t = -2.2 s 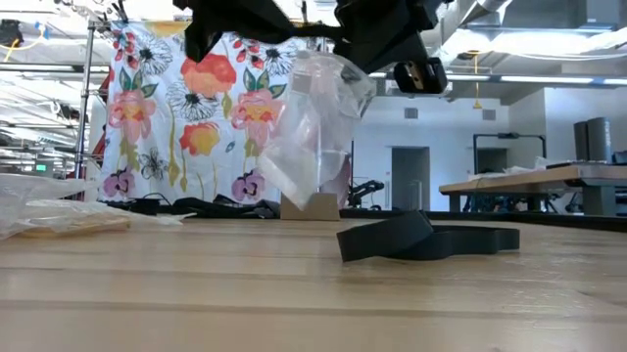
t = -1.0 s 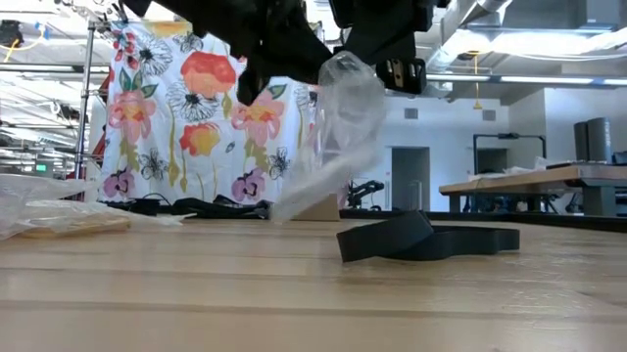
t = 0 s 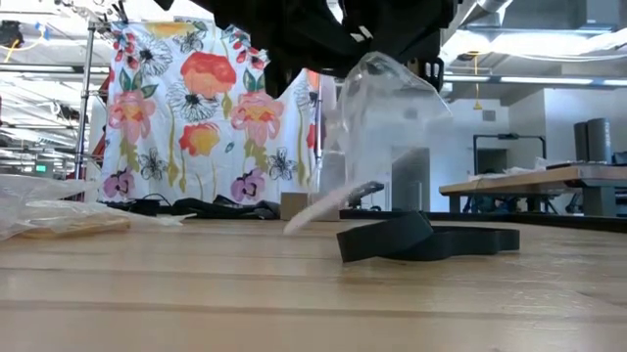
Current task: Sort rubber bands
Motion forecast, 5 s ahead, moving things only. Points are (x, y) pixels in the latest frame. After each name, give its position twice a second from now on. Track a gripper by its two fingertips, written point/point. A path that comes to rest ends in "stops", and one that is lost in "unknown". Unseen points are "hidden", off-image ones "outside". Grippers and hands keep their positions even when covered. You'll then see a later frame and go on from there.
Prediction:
clear plastic zip bag: (372, 132) (377, 139) (406, 125) (394, 131) (402, 111) (387, 97) (360, 84) (354, 73) (375, 58) (362, 52) (342, 44)
wide black rubber band: hidden hidden (353, 103) hidden (367, 74) (362, 59) (348, 32) (337, 17) (345, 0) hidden hidden
robot's left gripper: (365, 65)/(365, 65) (359, 79)/(359, 79) (345, 108)/(345, 108) (358, 90)/(358, 90) (369, 71)/(370, 63) (347, 49)/(350, 25) (316, 5)/outside (273, 12)/outside (262, 9)/outside (274, 29)/(271, 10) (285, 25)/(285, 12)
robot's right gripper: (369, 71)/(369, 71) (371, 71)/(371, 71) (367, 71)/(367, 71) (368, 65)/(368, 65) (367, 32)/(367, 32) (365, 37)/(365, 37) outside outside outside outside outside

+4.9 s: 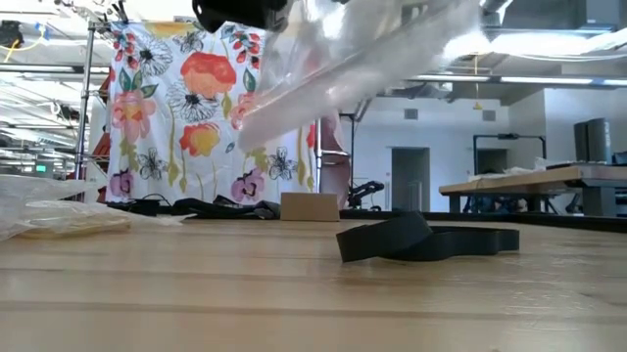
clear plastic zip bag: (351, 49) (309, 24) (323, 47) (319, 29) (328, 38) (323, 60) (372, 126) (415, 181) (435, 196) (442, 203) (435, 203)
wide black rubber band: hidden (315, 14) (315, 20) (332, 13) (335, 17) (331, 55) (377, 136) (414, 203) (419, 209) stops
wide black rubber band: (385, 236) (385, 236) (385, 236) (385, 236) (385, 236) (385, 236) (385, 236) (383, 234) (375, 228) (362, 230) (356, 231)
robot's left gripper: (285, 27)/(284, 7) outside outside outside outside (253, 32)/(251, 19) (182, 65)/(172, 54) (334, 104)/(337, 84) (362, 213)/(378, 209) (358, 248)/(374, 247) (342, 148)/(342, 148)
robot's right gripper: outside outside outside outside outside outside (428, 87)/(428, 90) (439, 140)/(439, 141) (433, 123)/(432, 124) (435, 121)/(435, 122) (449, 123)/(449, 124)

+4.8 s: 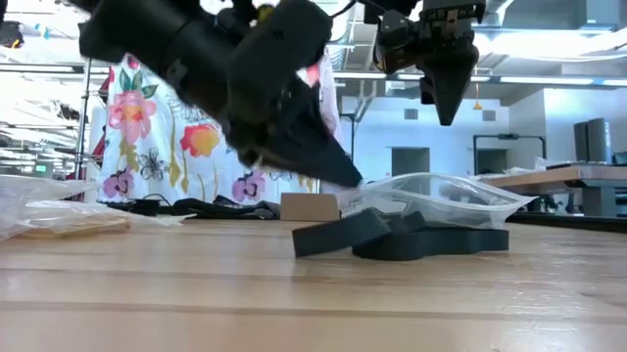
clear plastic zip bag: (435, 203) (435, 203) (435, 203) (434, 203) (434, 203) (433, 211) (433, 211) (433, 211) (433, 212) (421, 205) (356, 162)
wide black rubber band: (417, 212) (417, 212) (417, 212) (417, 212) (417, 212) (417, 217) (417, 217) (417, 217) (418, 218) (411, 216) (359, 194)
wide black rubber band: (356, 231) (356, 231) (354, 232) (343, 228) (333, 224) (208, 96) (230, 96) (243, 95) (236, 93) (224, 81) (227, 46)
robot's left gripper: (355, 187)/(356, 186) (322, 192)/(323, 191) (320, 256)/(337, 259) (314, 252)/(315, 253) (305, 241)/(305, 241) (240, 67)/(240, 67) (231, 63)/(231, 63) (236, 62)/(236, 62) (237, 58)/(237, 58) (237, 56)/(237, 56) outside
robot's right gripper: (444, 123)/(443, 124) (453, 120)/(452, 122) (454, 117)/(454, 119) (423, 114)/(423, 115) (345, 78)/(346, 80) (411, 30)/(411, 30) (438, 68)/(435, 78) (433, 171)/(429, 157) (442, 190)/(437, 176) (437, 202)/(435, 193) (373, 130)/(373, 130)

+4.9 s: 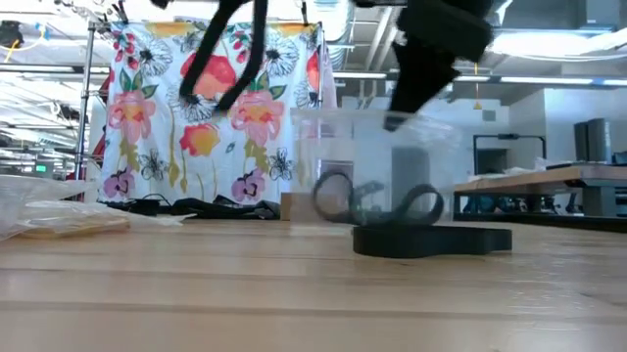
clear plastic zip bag: (375, 168) (282, 138) (228, 119) (257, 105) (298, 77) (309, 61) (319, 52) (337, 64) (370, 64) (411, 27) (411, 11)
wide black rubber band: (378, 201) (280, 163) (226, 143) (256, 129) (300, 96) (319, 77) (335, 67) (345, 81) (367, 83) (402, 40) (400, 26)
wide black rubber band: (227, 47) (227, 42) (226, 45) (238, 60) (261, 66) (263, 54) (271, 47) (291, 58) (325, 54) (369, 3) hidden
robot's left gripper: (250, 2)/(250, 2) outside (279, 1)/(279, 1) (281, 56)/(281, 56) (280, 55)/(280, 55) (281, 58)/(281, 58) (293, 46)/(293, 46) (290, 41)/(294, 31) outside outside outside
robot's right gripper: (388, 130)/(388, 130) (295, 96)/(295, 96) (262, 77)/(262, 77) (255, 60)/(255, 60) (271, 48)/(271, 48) (263, 31)/(263, 31) (255, 13)/(255, 13) (292, 4)/(292, 4) (318, 13)/(318, 13) outside outside

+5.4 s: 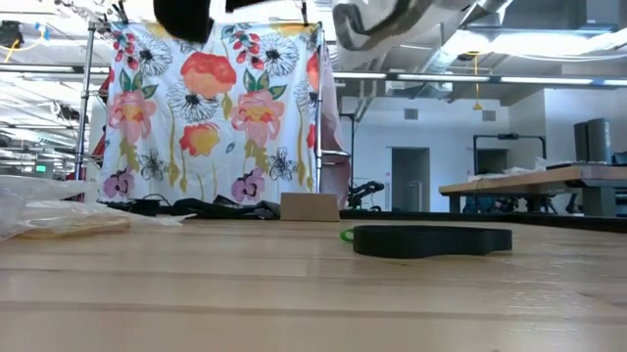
clear plastic zip bag: (400, 0) (406, 0) (409, 0) (413, 0) (415, 0) (413, 1) (419, 11) (438, 34) (437, 13) (447, 9) (440, 23)
wide black rubber band: (385, 17) (392, 18) (394, 19) (399, 19) (403, 19) (402, 20) (412, 30) (437, 53) (435, 26) (444, 22) (439, 41)
wide black rubber band: hidden hidden hidden hidden hidden hidden hidden (398, 0) hidden hidden (331, 12)

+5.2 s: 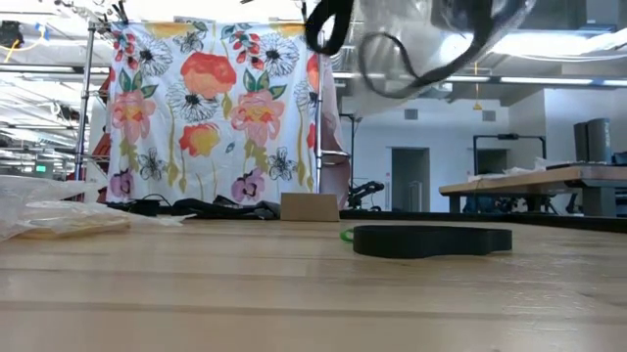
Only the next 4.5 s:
clear plastic zip bag: (437, 29) (435, 29) (446, 20) (452, 18) (436, 34) (400, 58) (380, 61) (372, 51) (369, 37) (369, 20)
wide black rubber band: (437, 49) (431, 51) (448, 39) (455, 32) (436, 55) (394, 92) (370, 94) (360, 74) (357, 56) (357, 38)
wide black rubber band: (331, 12) (325, 27) (349, 41) (352, 30) (330, 48) (297, 56) (284, 36) (283, 12) hidden hidden
robot's left gripper: outside outside outside outside (378, 6)/(378, 6) (326, 61)/(326, 61) outside outside outside outside

